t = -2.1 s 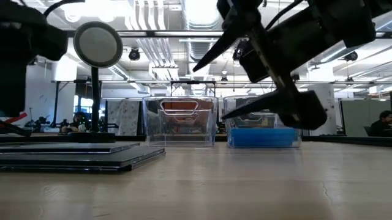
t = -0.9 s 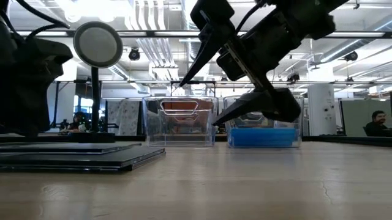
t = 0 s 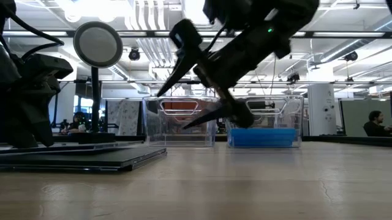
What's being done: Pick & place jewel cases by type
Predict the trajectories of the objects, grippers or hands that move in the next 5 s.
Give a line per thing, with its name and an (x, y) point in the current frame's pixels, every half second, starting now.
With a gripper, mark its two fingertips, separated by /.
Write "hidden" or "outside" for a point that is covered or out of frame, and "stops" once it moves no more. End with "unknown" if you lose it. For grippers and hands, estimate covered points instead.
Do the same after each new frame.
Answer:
slim black jewel case: (73, 147) (75, 147) (75, 147) (82, 129) (97, 108) (105, 79) (168, 63) (185, 86) (176, 114) (175, 125) (176, 135)
robot's left gripper: (40, 153)/(51, 146) (42, 157)/(53, 149) (44, 155)/(54, 148) (60, 144)/(69, 135) (77, 111)/(84, 100) (82, 70)/(87, 58) (91, 34)/(93, 22) (97, 41)/(100, 30) (104, 53)/(108, 43) (104, 61)/(109, 51) (69, 98)/(73, 89)
robot's right gripper: (157, 99)/(180, 127) (125, 126)/(152, 150) (105, 123)/(131, 149) (102, 109)/(119, 131) (104, 74)/(112, 89) (125, 55)/(125, 56) (186, 44)/(186, 45) (192, 79)/(192, 79) (182, 93)/(186, 98) (206, 82)/(214, 87) (189, 59)/(203, 73)

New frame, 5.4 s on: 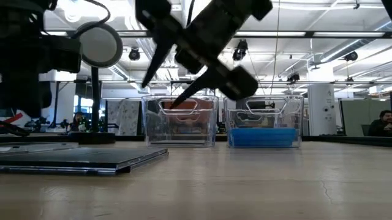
slim black jewel case: (75, 163) (75, 163) (81, 164) (82, 164) (103, 142) (84, 118) (69, 117) (76, 108) (135, 100) (179, 100) (177, 132)
slim black jewel case: (72, 158) (72, 158) (55, 161) (56, 161) (225, 163) (308, 164) (318, 164) stops
robot's left gripper: (36, 115)/(35, 106) (42, 136)/(42, 126) (29, 166)/(29, 159) (38, 154)/(39, 143) (82, 116)/(84, 102) (89, 110)/(90, 97) (74, 126)/(76, 115) (55, 101)/(55, 88) (74, 44)/(74, 30) (34, 94)/(37, 88) (24, 124)/(27, 120)
robot's right gripper: (145, 90)/(168, 108) (146, 128)/(174, 146) (111, 141)/(137, 164) (121, 135)/(147, 157) (116, 98)/(139, 120) (123, 81)/(145, 103) (127, 83)/(140, 97) (132, 60)/(132, 60) (190, 41)/(190, 41) (190, 81)/(190, 82) (193, 77)/(199, 83)

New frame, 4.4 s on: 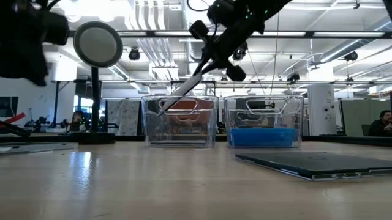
slim black jewel case: (181, 94) (176, 130) (179, 141) stops
thick clear jewel case: (26, 148) (26, 148) (24, 149) (28, 148) (31, 148) (42, 150) (55, 152) (55, 152) (55, 152) (60, 152) (64, 152)
robot's left gripper: (43, 84)/(46, 76) (26, 117)/(29, 113) (29, 144)/(33, 140) (50, 136)/(54, 131) (46, 112)/(50, 113) (42, 142)/(46, 144) (96, 128)/(100, 124) (29, 129)/(33, 130) (24, 145)/(33, 141) (17, 151)/(28, 144) (79, 111)/(84, 104)
robot's right gripper: (195, 77)/(195, 77) (191, 84)/(197, 89) (188, 29)/(194, 37) (188, 17)/(196, 24) (188, 18)/(195, 25) (188, 18)/(195, 25) (191, 21)/(199, 29) (166, 53)/(176, 69) (92, 95)/(116, 126) (100, 109)/(128, 143) (97, 111)/(132, 149)

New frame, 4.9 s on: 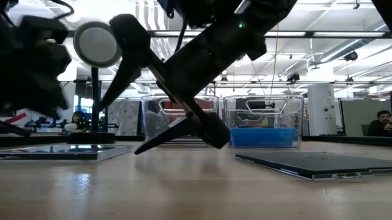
thick clear jewel case: (64, 152) (64, 152) (61, 154) (55, 157) (56, 159) (64, 158) (64, 160) (65, 161) (64, 159) (58, 152) (55, 127)
robot's left gripper: (62, 117)/(68, 109) (86, 138)/(92, 136) (83, 158)/(89, 156) (34, 163)/(39, 160) (11, 162)/(18, 155) (24, 147)/(31, 139) (22, 152)/(29, 147) (35, 153)/(42, 145) (46, 151)/(52, 141) (2, 91)/(3, 69) (39, 75)/(41, 51)
robot's right gripper: (100, 113)/(134, 149) (91, 99)/(123, 136) (70, 91)/(106, 133) (68, 98)/(106, 141) (70, 126)/(107, 168) (70, 127)/(114, 170) (72, 129)/(116, 172) (73, 129)/(115, 172) (67, 135)/(118, 181) (78, 150)/(137, 195) (73, 140)/(130, 184)

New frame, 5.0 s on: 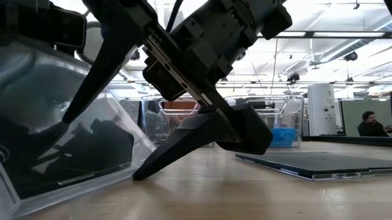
thick clear jewel case: (55, 127) (52, 116) (49, 104) (46, 93) (45, 92) (44, 92) (42, 92) (39, 87) (19, 133) (7, 167) (14, 170)
robot's left gripper: (39, 75)/(41, 51) (67, 59)/(70, 32) outside outside outside outside (62, 32)/(64, 7) (61, 79)/(77, 36) (80, 54)/(90, 9) outside outside
robot's right gripper: (73, 140)/(130, 184) (61, 130)/(117, 176) (56, 132)/(117, 179) (44, 121)/(106, 172) (40, 124)/(107, 177) (38, 122)/(108, 179) (45, 127)/(114, 182) (47, 128)/(115, 182) (50, 130)/(116, 181) (42, 116)/(104, 169) (20, 116)/(80, 174)

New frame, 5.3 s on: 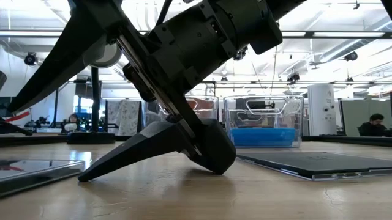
thick clear jewel case: (20, 174) (24, 180) (22, 96) (33, 61) (45, 55) (62, 54) (103, 89) (162, 75) (176, 110) (179, 135) (179, 138)
robot's left gripper: outside outside outside outside outside outside outside/(7, 101) outside/(14, 104) (4, 138)/(24, 115) (14, 125)/(32, 101) (26, 117)/(40, 91)
robot's right gripper: (21, 118)/(81, 176) outside/(76, 189) outside/(67, 72) outside/(69, 60) (68, 30)/(104, 88) (84, 50)/(92, 63) (115, 58)/(116, 60) (184, 50)/(185, 51) (195, 85)/(197, 86) (219, 82)/(233, 86) (316, 86)/(327, 90)

